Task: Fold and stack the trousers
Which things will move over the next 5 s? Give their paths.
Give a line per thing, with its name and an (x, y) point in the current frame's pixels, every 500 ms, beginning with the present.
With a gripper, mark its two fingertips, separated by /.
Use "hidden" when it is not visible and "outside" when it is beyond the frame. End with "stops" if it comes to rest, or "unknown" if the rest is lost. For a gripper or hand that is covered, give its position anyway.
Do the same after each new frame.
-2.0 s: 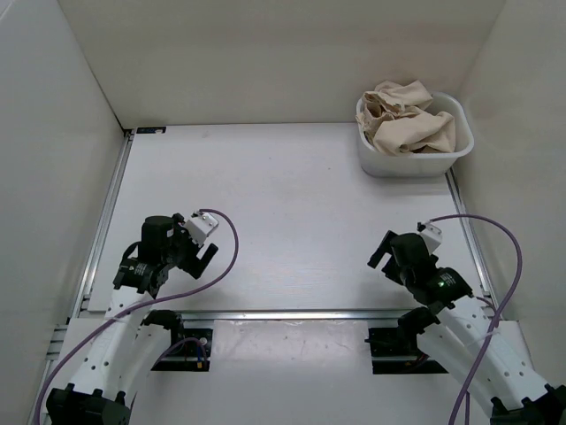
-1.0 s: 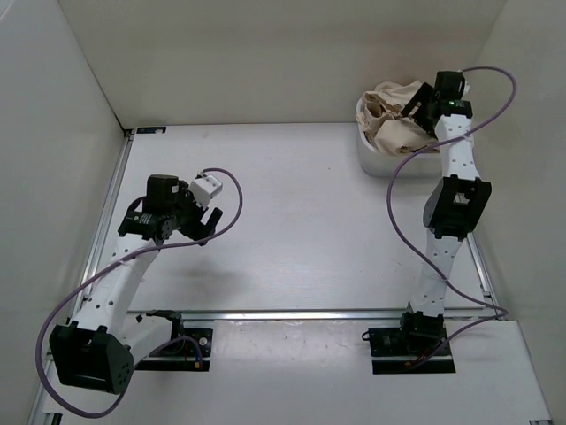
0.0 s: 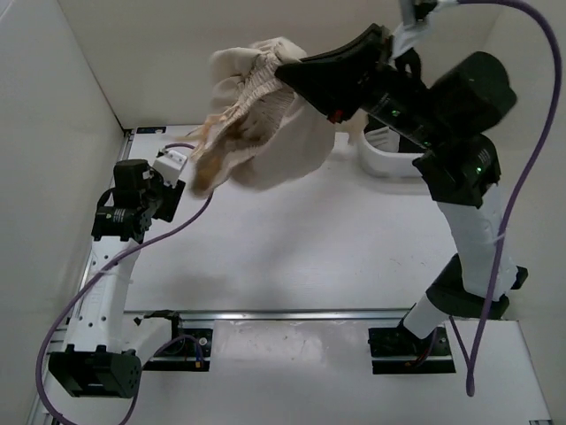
beige trousers: (267, 120) (248, 234) (249, 250) (248, 254) (267, 251) (285, 247) (286, 240) (286, 228) (296, 220) (296, 215) (293, 213)
robot's left gripper: (154, 195)/(173, 203) (126, 183)/(156, 193) (139, 223)/(161, 237) (132, 285)/(157, 300) (114, 238)/(145, 249) (138, 247)/(164, 260) (170, 273)/(174, 275) (136, 213)/(148, 217) (149, 223)/(170, 229) (183, 255)/(183, 255) (137, 181)/(137, 181)
robot's right gripper: (280, 61)/(280, 61) (284, 153)/(287, 154) (305, 201)/(334, 197) (262, 267)/(281, 251) (304, 258)/(304, 258) (344, 235)/(372, 239) (353, 245)/(376, 260) (368, 234)/(368, 234) (390, 192)/(390, 192) (393, 197)/(393, 197) (402, 207)/(402, 207)

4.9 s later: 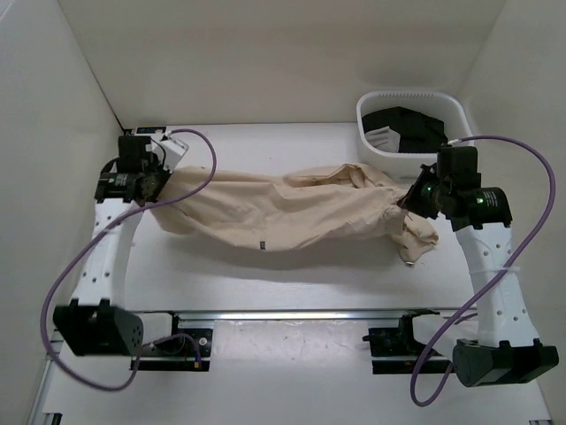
beige trousers: (294, 209) (289, 235) (285, 242) (282, 243) (273, 244) (275, 243) (276, 242) (278, 242) (283, 242) (281, 243) (291, 229)
robot's left gripper: (149, 189)/(149, 189) (154, 189)/(162, 198) (130, 194)/(152, 208) (101, 256)/(125, 256) (108, 250)/(108, 250) (110, 195)/(124, 198) (105, 208)/(132, 210) (115, 237)/(139, 233) (108, 232)/(132, 224) (123, 238)/(125, 237) (97, 245)/(97, 245)
robot's right gripper: (401, 202)/(401, 202) (399, 229)/(399, 229) (398, 242)/(398, 242) (394, 255)/(394, 255) (395, 256)/(395, 256) (394, 258)/(394, 258) (397, 260)/(397, 260) (415, 264)/(415, 264) (422, 265)/(422, 265) (418, 262)/(418, 262) (432, 239)/(432, 239)

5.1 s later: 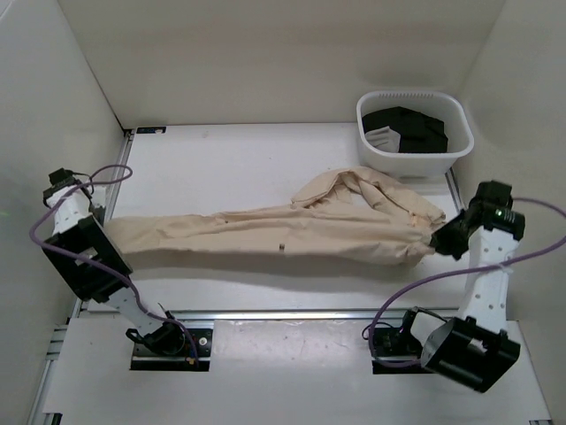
beige trousers: (292, 228) (276, 259) (276, 259) (270, 260) (257, 263) (253, 261) stops
robot's left gripper: (95, 249)/(95, 249) (86, 284)/(116, 284) (216, 123)/(237, 143) (311, 193)/(318, 207) (253, 215)/(256, 219) (275, 135)/(292, 155) (285, 167)/(288, 171) (261, 157)/(261, 157) (260, 150)/(276, 162) (264, 177)/(271, 182) (257, 187)/(257, 187)
robot's right gripper: (430, 247)/(430, 247) (426, 275)/(444, 305) (431, 229)/(450, 253) (404, 240)/(423, 261) (391, 255)/(391, 255) (383, 239)/(395, 246) (371, 219)/(393, 228) (375, 237)/(376, 238) (377, 233)/(378, 233) stops

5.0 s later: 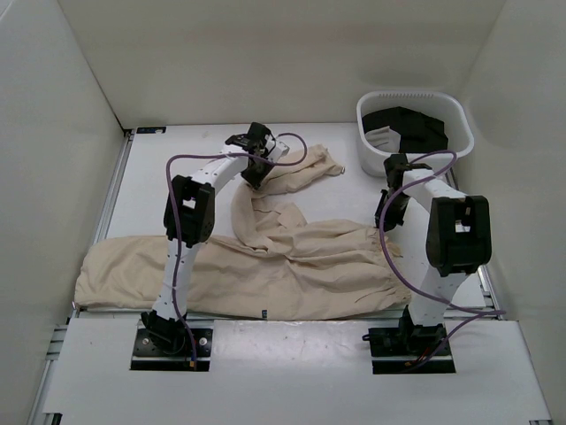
beige trousers: (252, 260) (247, 260) (244, 262) (243, 261) (243, 261) (249, 247) (252, 246) (252, 246) (252, 245) (252, 244) (256, 244)
robot's left gripper: (257, 187)/(257, 187) (198, 190)/(198, 190) (187, 239)/(193, 239) (171, 130)/(188, 132) (188, 164)/(193, 164) (143, 151)/(143, 151) (124, 170)/(129, 170) (151, 166)/(171, 164) (161, 168)/(168, 167) (158, 163)/(158, 163) (118, 179)/(118, 179)
robot's right gripper: (380, 232)/(381, 232) (390, 232)/(391, 232) (391, 231)/(392, 232) (391, 230)/(392, 230) (390, 233)/(391, 234) (412, 213)/(413, 214) (412, 220)/(423, 227) (407, 202)/(433, 217) (399, 220)/(424, 234) (405, 224)/(407, 225) (408, 222)/(413, 225)

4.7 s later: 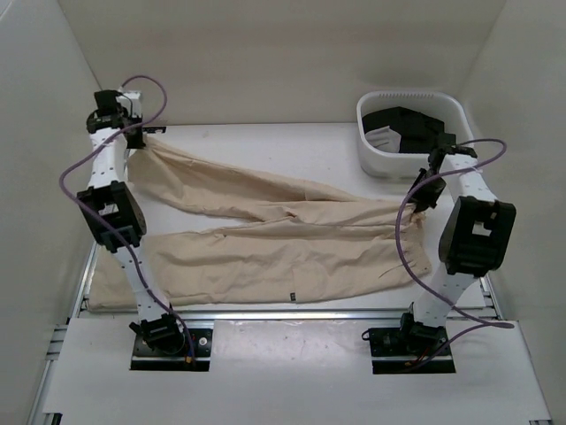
beige trousers: (254, 239) (258, 247) (262, 256) (265, 261) (266, 266) (265, 268) (257, 265) stops
robot's left gripper: (141, 146)/(141, 146) (131, 233)/(131, 233) (130, 244)/(130, 244) (127, 248)/(127, 248) (127, 249)/(127, 249) (126, 249)/(126, 249) (96, 214)/(96, 214) (113, 305)/(113, 305) (84, 274)/(84, 274) (80, 216)/(80, 216) (100, 279)/(100, 279)
robot's right gripper: (409, 211)/(411, 212) (401, 226)/(425, 241) (413, 192)/(427, 211) (392, 234)/(392, 234) (399, 234)/(416, 253) (416, 244)/(420, 248) (418, 209)/(418, 209) (412, 275)/(412, 275) (410, 267)/(410, 267) (405, 260)/(405, 260) (408, 262)/(408, 262)

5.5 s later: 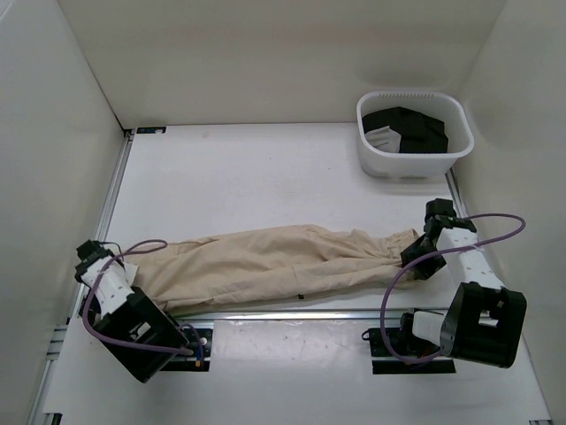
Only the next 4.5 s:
beige trousers: (258, 268) (254, 271) (251, 271) (251, 272) (252, 272) (252, 272) (255, 263) (257, 251) stops
robot's left gripper: (92, 325)/(118, 330) (92, 299)/(114, 297) (101, 295)/(101, 295) (96, 268)/(97, 268) (107, 260)/(107, 259) (106, 262)/(107, 262) (105, 260)/(106, 260) (110, 258)/(110, 258) (102, 256)/(116, 256) (90, 265)/(112, 268)
robot's right gripper: (406, 266)/(417, 277) (410, 261)/(422, 274) (410, 262)/(422, 274) (409, 262)/(422, 274) (421, 231)/(446, 252) (397, 239)/(418, 252) (406, 239)/(406, 239) (395, 199)/(411, 216) (407, 217)/(431, 237) (409, 248)/(414, 252)

